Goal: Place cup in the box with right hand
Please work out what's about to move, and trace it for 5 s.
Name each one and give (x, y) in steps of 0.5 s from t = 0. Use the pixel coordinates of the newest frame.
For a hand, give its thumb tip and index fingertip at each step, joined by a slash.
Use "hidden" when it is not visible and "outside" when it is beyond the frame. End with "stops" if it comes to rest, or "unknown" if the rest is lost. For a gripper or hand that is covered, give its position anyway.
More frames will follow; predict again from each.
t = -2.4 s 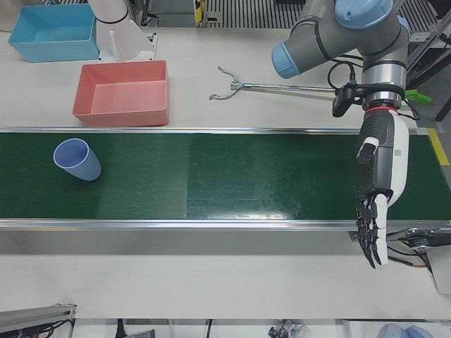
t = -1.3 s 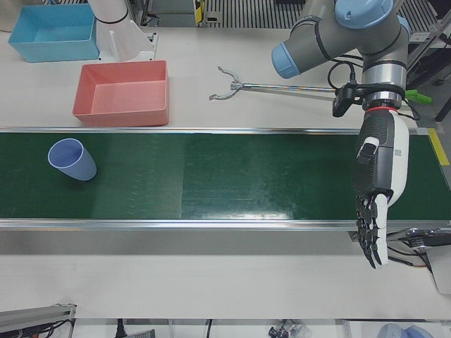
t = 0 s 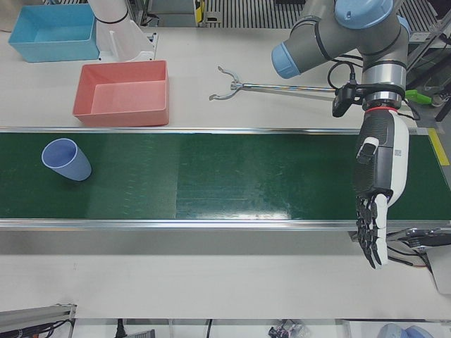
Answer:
blue plastic cup: (66, 159) (64, 159) (62, 159) (60, 159) (57, 159) (55, 159) (52, 159) (50, 159) (48, 159) (45, 159) (43, 159)

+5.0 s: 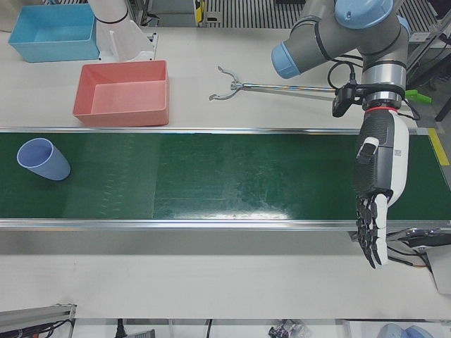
blue plastic cup: (43, 159) (41, 159) (39, 159) (36, 159) (34, 159) (32, 159) (29, 159) (27, 159) (25, 159) (23, 159) (21, 159)

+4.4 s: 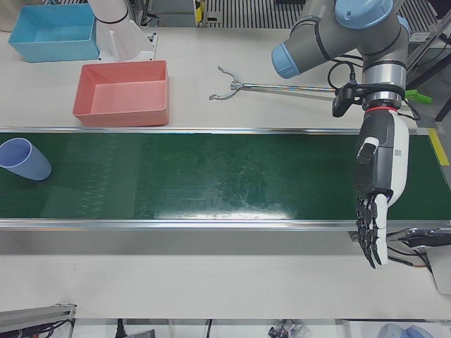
blue plastic cup: (23, 159) (21, 159) (19, 159) (16, 159) (14, 159) (12, 159) (9, 159) (7, 159) (5, 159) (2, 159) (1, 159)

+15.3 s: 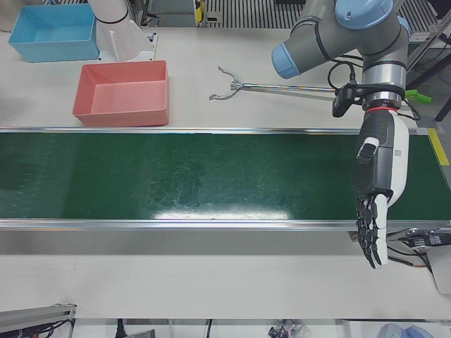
blue plastic cup: hidden hidden hidden hidden hidden hidden (41, 48) (52, 55) (73, 68) (98, 80) (122, 92)
left robot hand: outside outside outside outside outside outside (52, 29)/(57, 54) (62, 36)/(69, 61) (75, 46)/(83, 71) (57, 40)/(66, 71) (40, 35)/(49, 71)

